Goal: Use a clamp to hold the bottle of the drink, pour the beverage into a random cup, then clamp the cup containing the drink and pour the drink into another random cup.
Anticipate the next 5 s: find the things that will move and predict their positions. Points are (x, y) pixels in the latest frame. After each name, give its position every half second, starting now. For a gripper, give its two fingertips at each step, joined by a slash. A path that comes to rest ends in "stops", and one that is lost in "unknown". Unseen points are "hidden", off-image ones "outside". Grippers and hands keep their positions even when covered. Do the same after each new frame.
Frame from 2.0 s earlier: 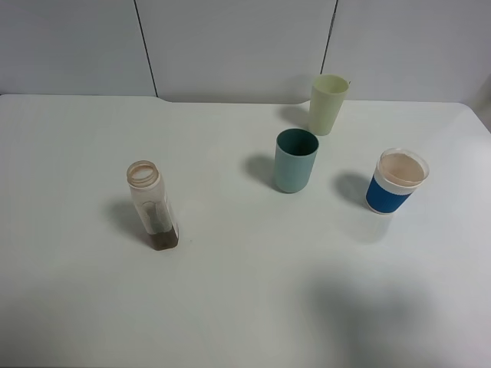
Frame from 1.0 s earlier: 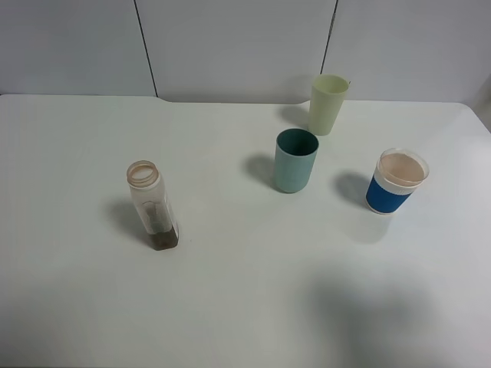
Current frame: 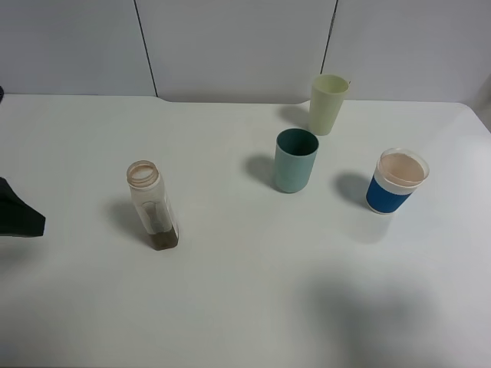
black robot gripper: (43, 234)/(44, 219) (81, 259)/(83, 243) (119, 272)/(121, 257) (144, 274)/(140, 257) (156, 267)/(137, 247) (163, 263)/(127, 242) (171, 255)/(117, 237) (181, 248)/(126, 233) (189, 235)/(127, 225) (185, 220)/(126, 215) (170, 214)/(127, 212)

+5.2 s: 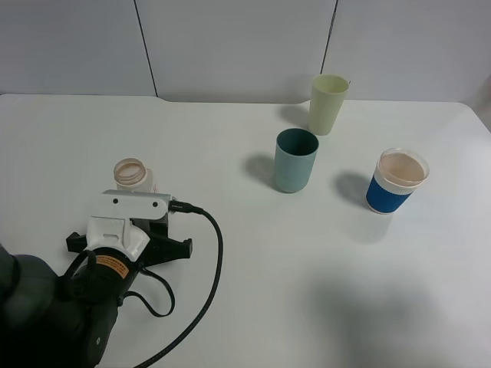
clear plastic drink bottle: (145, 205) (151, 210) (143, 195) (155, 142) (160, 95) (150, 57) (170, 67) (189, 72) (208, 77) (226, 85) (239, 106)
black robot gripper: (165, 214)/(128, 212) (168, 223)/(133, 215) (162, 209)/(127, 202) (173, 163)/(138, 153) (178, 127)/(143, 116) (167, 92)/(136, 81) (186, 96)/(157, 87) (201, 100)/(173, 85) (216, 103)/(189, 83) (233, 112)/(209, 81) (237, 129)/(221, 92)

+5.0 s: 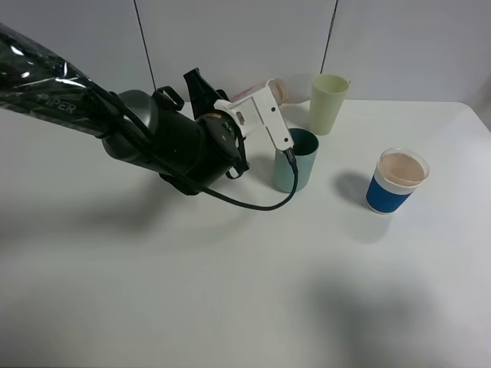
clear plastic drink bottle: (240, 108) (243, 120) (250, 114) (257, 99) (263, 88) (261, 82) (261, 78) (267, 77) stops
black robot gripper: (237, 130)/(222, 93) (236, 140)/(228, 104) (241, 133)/(238, 96) (240, 117)/(243, 83) (240, 105)/(246, 71) (236, 98)/(243, 65) (234, 92)/(242, 61) (238, 89)/(248, 58) (239, 88)/(250, 56) (238, 86)/(249, 54) (236, 84)/(249, 52)

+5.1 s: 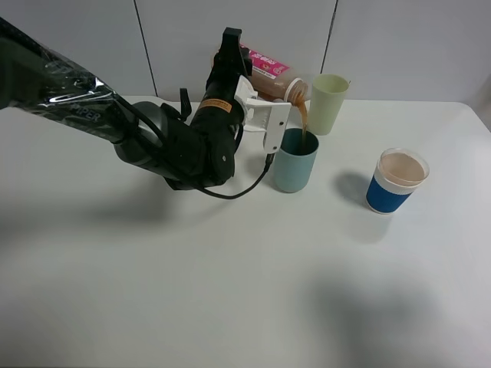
clear plastic drink bottle: (265, 74) (265, 74) (265, 73) (269, 74) (272, 74) (275, 75) (279, 76) (275, 72) (258, 61) (238, 38) (182, 54)
black robot gripper: (236, 84)/(249, 51) (236, 84)/(249, 51) (236, 82)/(249, 50) (239, 81)/(255, 50) (243, 80)/(260, 50) (247, 79)/(265, 49) (251, 78)/(270, 49) (248, 78)/(264, 47) (246, 79)/(243, 42) (243, 65)/(218, 43) (196, 81)/(165, 68)

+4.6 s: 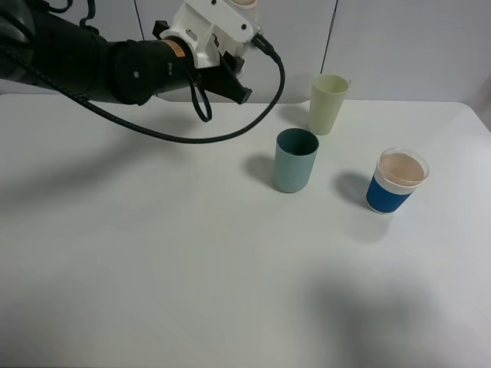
clear plastic drink bottle: (233, 32) (170, 59) (106, 87) (92, 102) (87, 116) (92, 127) (98, 137) stops
black robot gripper: (242, 61)/(213, 44) (185, 85)/(153, 74) (127, 110)/(94, 103) (116, 124)/(82, 120) (111, 137)/(77, 133) (116, 146)/(83, 141) (120, 155)/(88, 148) (121, 156)/(90, 148) (122, 161)/(84, 150) (121, 178)/(72, 160) (106, 181)/(53, 168)

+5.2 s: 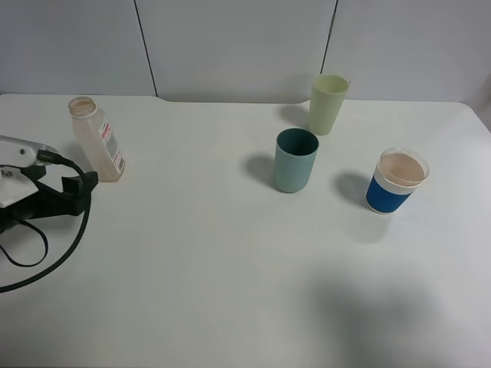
black robot gripper: (97, 178)/(43, 169) (35, 104)/(27, 92) outside outside outside outside outside outside outside outside outside

